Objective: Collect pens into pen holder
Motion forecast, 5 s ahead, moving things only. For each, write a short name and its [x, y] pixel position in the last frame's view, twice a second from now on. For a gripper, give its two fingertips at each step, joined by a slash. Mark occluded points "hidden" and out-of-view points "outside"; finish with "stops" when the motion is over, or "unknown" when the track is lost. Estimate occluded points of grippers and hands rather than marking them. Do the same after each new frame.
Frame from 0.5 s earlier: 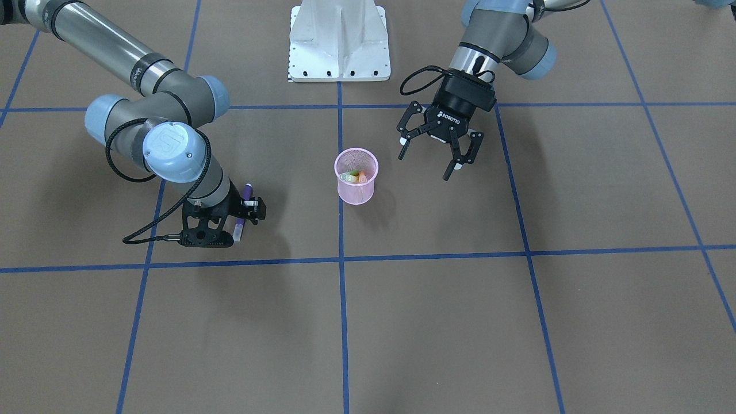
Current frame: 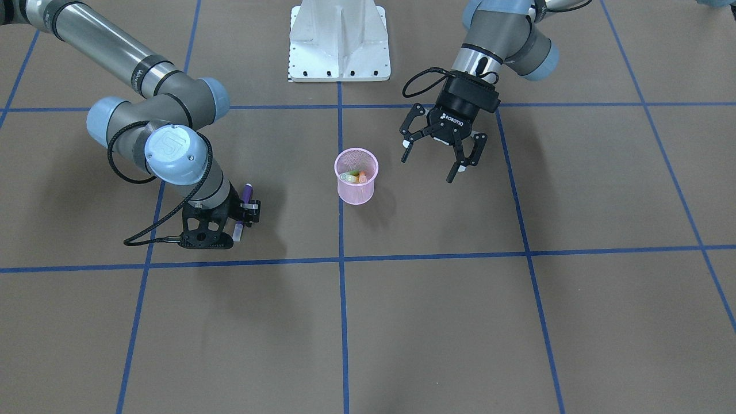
purple pen: [243, 213] [242, 212] [242, 211] [241, 210] [249, 202] [297, 182] [325, 168] [342, 162] [358, 159] [362, 164] [363, 171]
robot's left gripper: [445, 182]/[402, 163] [445, 183]/[403, 164] [446, 184]/[403, 165] [448, 185]/[405, 166] [485, 200]/[442, 182] [511, 215]/[467, 199] [519, 223]/[475, 210] [522, 229]/[478, 217] [523, 230]/[480, 219] [526, 232]/[483, 221] [560, 240]/[515, 229]
robot's right gripper: [250, 223]/[224, 223] [249, 224]/[226, 224] [245, 225]/[233, 225] [245, 223]/[238, 223] [263, 211]/[254, 213] [314, 195]/[306, 201] [353, 177]/[345, 183] [365, 167]/[358, 173] [374, 174]/[368, 179] [386, 161]/[365, 177] [370, 147]/[330, 172]

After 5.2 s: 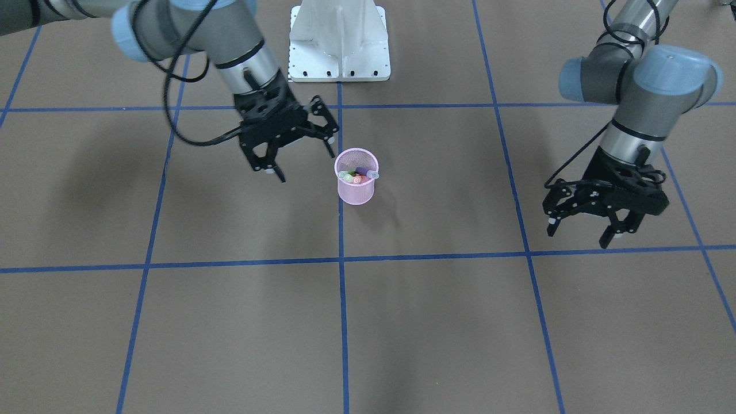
robot's left gripper: [594, 247]/[546, 235] [717, 248]/[657, 232] outside outside outside outside outside stops
robot's right gripper: [331, 157]/[287, 179] [143, 197]/[91, 210] outside outside outside outside outside outside stops

